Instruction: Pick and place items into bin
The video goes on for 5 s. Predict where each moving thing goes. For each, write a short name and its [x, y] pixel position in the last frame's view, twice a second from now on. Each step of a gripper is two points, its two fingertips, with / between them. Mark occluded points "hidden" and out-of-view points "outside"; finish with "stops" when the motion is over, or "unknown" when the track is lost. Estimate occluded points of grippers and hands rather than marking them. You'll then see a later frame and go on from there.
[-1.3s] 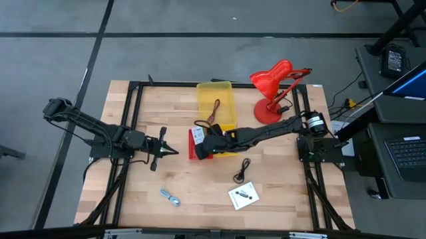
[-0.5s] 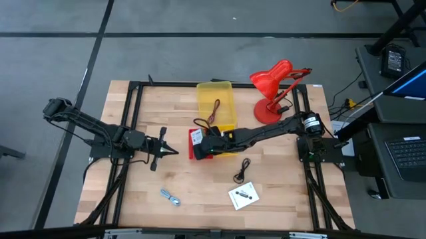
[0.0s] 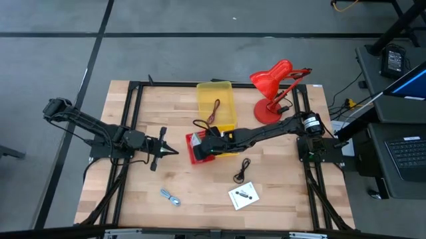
robot's left gripper: [179, 153]/[179, 154] [179, 153]/[179, 154] [179, 153]/[179, 153] [179, 153]/[179, 153] [179, 153]/[179, 153] [179, 153]/[179, 153] [179, 153]/[179, 153] [179, 153]/[179, 154] [179, 153]/[179, 154] [179, 154]/[179, 154] [178, 169]/[178, 170]
robot's right gripper: [202, 150]/[204, 149] [199, 147]/[203, 145] [194, 146]/[196, 144] [198, 146]/[198, 146] [204, 148]/[204, 148] [212, 153]/[212, 153] [216, 158]/[216, 157] stops

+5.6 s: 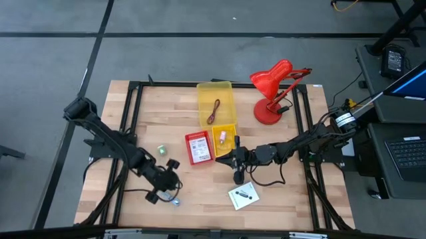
light blue coiled cable: [170, 197] [170, 197] [170, 197] [170, 197] [170, 197] [173, 188] [176, 179] [179, 168] [185, 146] [192, 124] [199, 112]
robot's left gripper: [175, 189]/[175, 189] [174, 193]/[172, 197] [174, 192]/[170, 200] [171, 189]/[167, 196] [169, 190]/[167, 193] [167, 189]/[166, 190] [172, 180]/[171, 181] [179, 169]/[179, 170] [190, 150]/[189, 151] [195, 125]/[195, 126] [200, 112]/[201, 113]
robot's right gripper: [216, 160]/[216, 160] [217, 161]/[217, 161] [217, 161]/[217, 161] [217, 161]/[217, 161] [217, 161]/[217, 161] [217, 161]/[217, 161] [217, 162]/[217, 162] [224, 161]/[224, 161] [236, 156]/[236, 155] [235, 149]/[235, 149] [234, 141]/[234, 141]

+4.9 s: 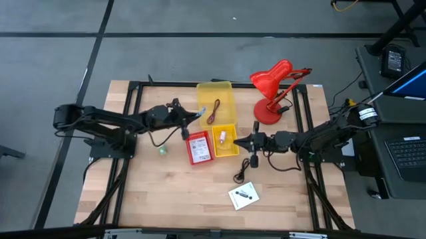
light blue coiled cable: [197, 114] [209, 103] stops
robot's left gripper: [199, 115]/[199, 116] [208, 104]/[209, 105] [213, 96]/[213, 97] [211, 96]/[212, 98] [211, 94]/[213, 98] [216, 113]/[216, 114] [209, 144]/[209, 144] [207, 167]/[207, 167] [207, 178]/[207, 178] stops
robot's right gripper: [234, 142]/[234, 142] [233, 139]/[233, 139] [233, 139]/[233, 139] [233, 139]/[233, 139] [233, 139]/[233, 139] [233, 139]/[233, 139] [233, 139]/[233, 139] [233, 144]/[233, 144] [237, 165]/[237, 165] [245, 178]/[245, 178] [256, 187]/[256, 187]

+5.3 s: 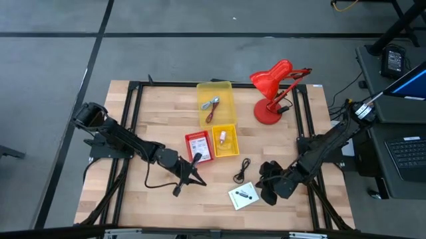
white booklet with product picture: [244, 196] [244, 196] [243, 195] [241, 194] [238, 195] [234, 193] stops
robot's left gripper: [206, 185]/[206, 185] [214, 195]/[214, 195] [216, 195]/[216, 195] [217, 194]/[216, 196] [219, 185]/[216, 190] [217, 185]/[214, 191] [215, 181]/[212, 185] [214, 185]/[210, 189] [216, 185]/[212, 188] [221, 184]/[217, 187] [220, 185]/[216, 188]
robot's right gripper: [257, 186]/[257, 186] [254, 189]/[254, 189] [253, 189]/[253, 189] [251, 188]/[251, 188] [249, 188]/[249, 188] [245, 186]/[245, 186] stops

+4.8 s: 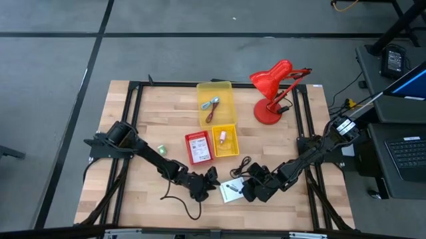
robot's left gripper: [220, 185]/[216, 188] [221, 185]/[217, 188] [221, 186]/[217, 189] [223, 184]/[219, 187] [224, 184]/[220, 187] [220, 188]/[215, 191] [221, 186]/[217, 189] [222, 186]/[218, 189] [223, 184]/[219, 187] [226, 180]/[222, 183] [228, 182]/[225, 185]

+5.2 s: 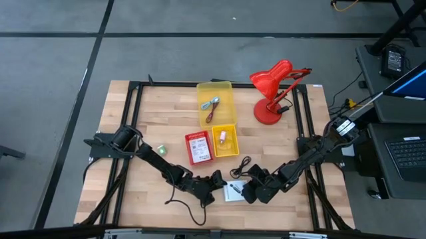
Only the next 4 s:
robot's left gripper: [229, 182]/[225, 184] [234, 182]/[232, 185] [236, 180]/[234, 183] [236, 179]/[234, 181] [233, 179]/[232, 182] [231, 180]/[229, 183] [229, 181]/[227, 183] [228, 179]/[227, 181] [228, 183]/[226, 185]

